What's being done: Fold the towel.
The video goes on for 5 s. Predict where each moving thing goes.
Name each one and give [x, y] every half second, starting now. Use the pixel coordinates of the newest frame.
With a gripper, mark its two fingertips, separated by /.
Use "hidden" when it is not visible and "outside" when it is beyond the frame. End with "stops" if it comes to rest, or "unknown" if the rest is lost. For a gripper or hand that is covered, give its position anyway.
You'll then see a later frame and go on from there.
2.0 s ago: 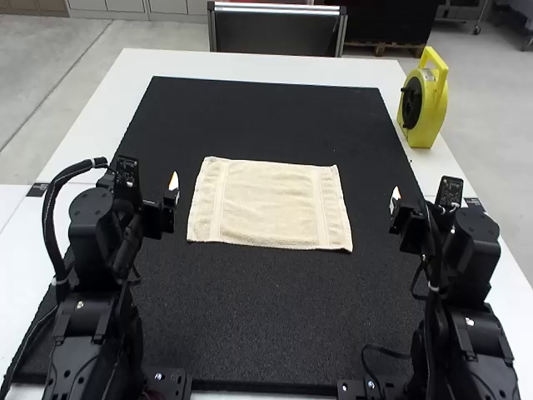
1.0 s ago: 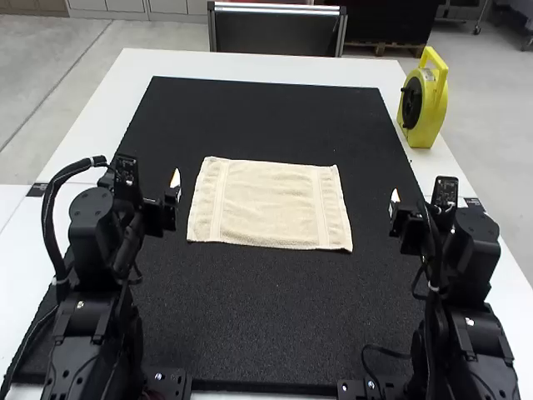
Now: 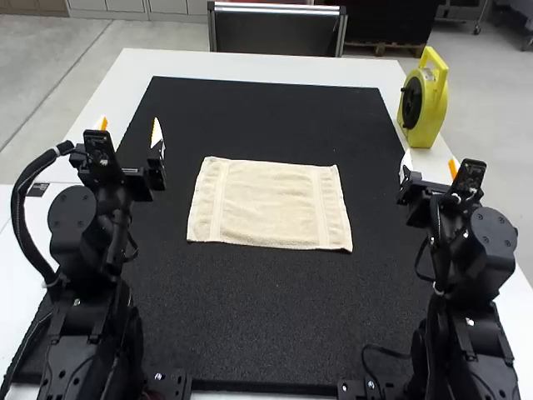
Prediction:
robot's left gripper: [109, 123]/[157, 122] [91, 84]/[144, 83] [87, 47]/[141, 45] [105, 5]/outside [128, 33]/[170, 21] [139, 53]/[179, 42] [140, 37]/[179, 30] [164, 72]/[198, 70] [163, 85]/[196, 81] [163, 70]/[195, 66] [169, 85]/[200, 81]
robot's right gripper: [410, 150]/[455, 154] [425, 111]/[471, 117] [433, 53]/[478, 66] [427, 24]/[469, 40] [390, 34]/[427, 46] [378, 28]/[411, 43] [360, 72]/[389, 84] [339, 103]/[364, 116] [326, 109]/[350, 122] [324, 116]/[348, 129] [322, 118]/[345, 130]

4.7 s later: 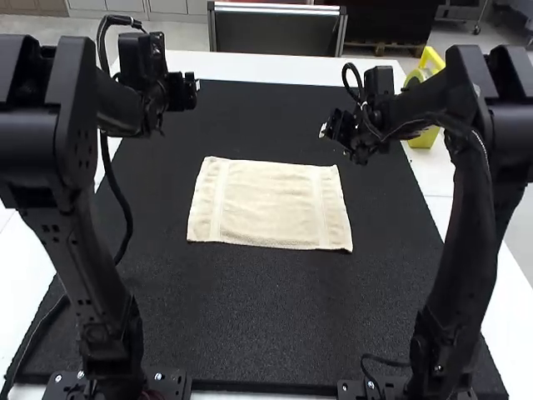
robot's left gripper: [166, 79]/[197, 75] [170, 86]/[200, 82] [170, 90]/[200, 84] [170, 90]/[200, 84] [170, 90]/[200, 85] [171, 80]/[201, 75] [173, 86]/[203, 81] [182, 91]/[212, 86] [177, 99]/[206, 92] [195, 109]/[223, 103] [197, 103]/[224, 97]
robot's right gripper: [322, 126]/[346, 138] [327, 115]/[350, 128] [332, 114]/[355, 126] [333, 111]/[357, 123] [334, 112]/[359, 123] [338, 95]/[363, 107] [338, 112]/[363, 122] [338, 114]/[363, 125] [337, 112]/[363, 123] [336, 119]/[361, 129] [332, 122]/[356, 132]

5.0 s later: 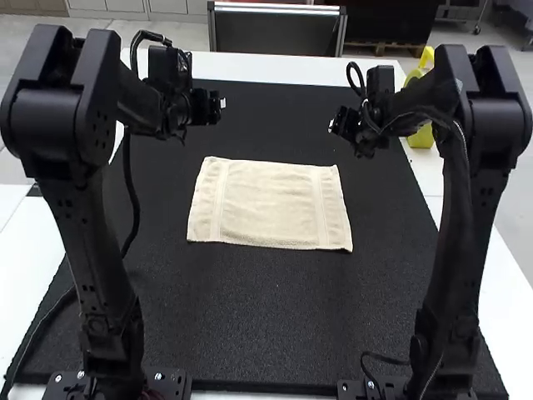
robot's left gripper: [197, 103]/[224, 97] [197, 103]/[224, 97] [197, 103]/[224, 98] [197, 103]/[224, 97] [197, 103]/[224, 97] [197, 103]/[224, 97] [197, 103]/[224, 97] [197, 103]/[224, 97] [197, 103]/[224, 97] [205, 133]/[230, 123] [206, 143]/[229, 129]
robot's right gripper: [332, 122]/[356, 132] [324, 139]/[347, 148] [321, 147]/[344, 156] [316, 148]/[337, 161] [316, 151]/[335, 163] [326, 155]/[334, 161] [322, 156]/[338, 167] [330, 163]/[336, 166] [335, 167]/[335, 167] stops

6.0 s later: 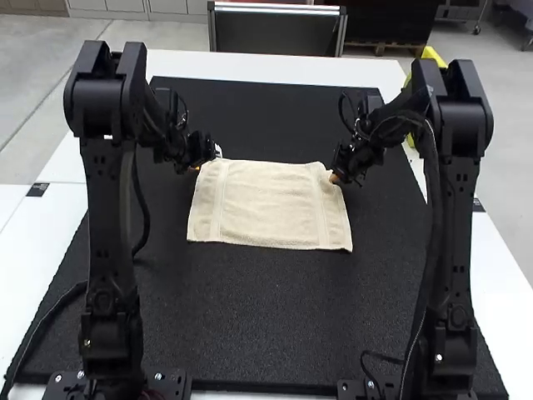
beige towel: [269, 205] [269, 205] [269, 205] [269, 205] [269, 204] [269, 204] [268, 204] [268, 204] [267, 204] [267, 202] [267, 193]
robot's left gripper: [200, 163]/[221, 148] [201, 160]/[223, 146] [205, 162]/[227, 150] [211, 163]/[230, 154] [216, 161]/[225, 157] [212, 161]/[221, 158] [211, 160]/[217, 159] [211, 161]/[211, 161] [211, 160]/[211, 160] [211, 158]/[211, 158] [210, 140]/[210, 140]
robot's right gripper: [332, 171]/[332, 171] [330, 171]/[330, 171] [330, 171]/[330, 171] [330, 171]/[330, 171] [330, 172]/[330, 172] [329, 172]/[329, 172] [329, 172]/[329, 172] [329, 172]/[329, 172] [329, 170]/[329, 170] [330, 154]/[330, 154] [337, 149]/[337, 149]

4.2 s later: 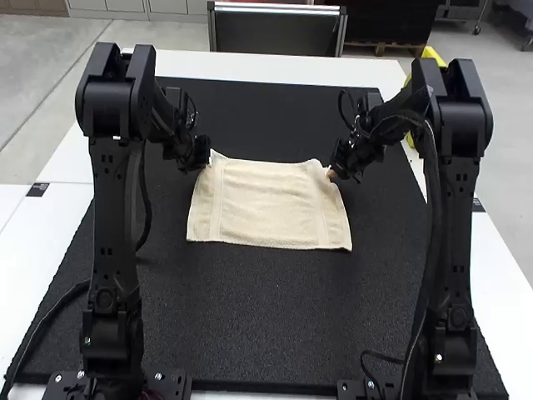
beige towel: [267, 203] [267, 202] [267, 187] [265, 178] [265, 172] [266, 173] [266, 175] [266, 179] [265, 186] [265, 194] [265, 196]
robot's left gripper: [211, 159]/[211, 159] [211, 156]/[211, 156] [210, 132]/[210, 132] [210, 126]/[210, 126] [208, 118]/[208, 118] [207, 120]/[207, 120] [205, 130]/[205, 130] [205, 133]/[205, 133] [203, 155]/[203, 155] [200, 167]/[200, 167] [201, 168]/[201, 168]
robot's right gripper: [329, 166]/[329, 166] [331, 154]/[331, 154] [339, 136]/[339, 136] [339, 134]/[339, 134] [342, 115]/[342, 115] [348, 123]/[348, 123] [347, 130]/[347, 130] [349, 136]/[349, 136] [350, 148]/[350, 148] [351, 172]/[351, 172] [352, 180]/[352, 180]

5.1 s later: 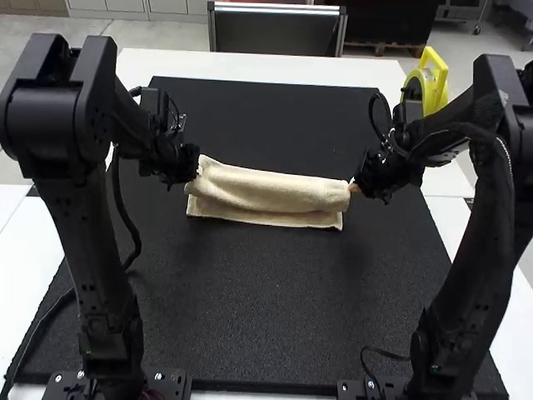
robot's left gripper: [201, 169]/[201, 169] [202, 173]/[202, 173] [197, 183]/[197, 183] [197, 188]/[197, 188] [197, 188]/[197, 188] [183, 191]/[207, 185] [181, 192]/[207, 186] [181, 192]/[208, 187] [185, 193]/[211, 188] [188, 187]/[214, 183] [188, 187]/[214, 183]
robot's right gripper: [352, 179]/[352, 179] [351, 181]/[351, 181] [344, 195]/[344, 195] [342, 203]/[342, 203] [342, 203]/[342, 203] [327, 192]/[347, 206] [324, 191]/[347, 205] [324, 191]/[347, 205] [325, 190]/[347, 205] [325, 191]/[347, 205] [331, 185]/[353, 198]

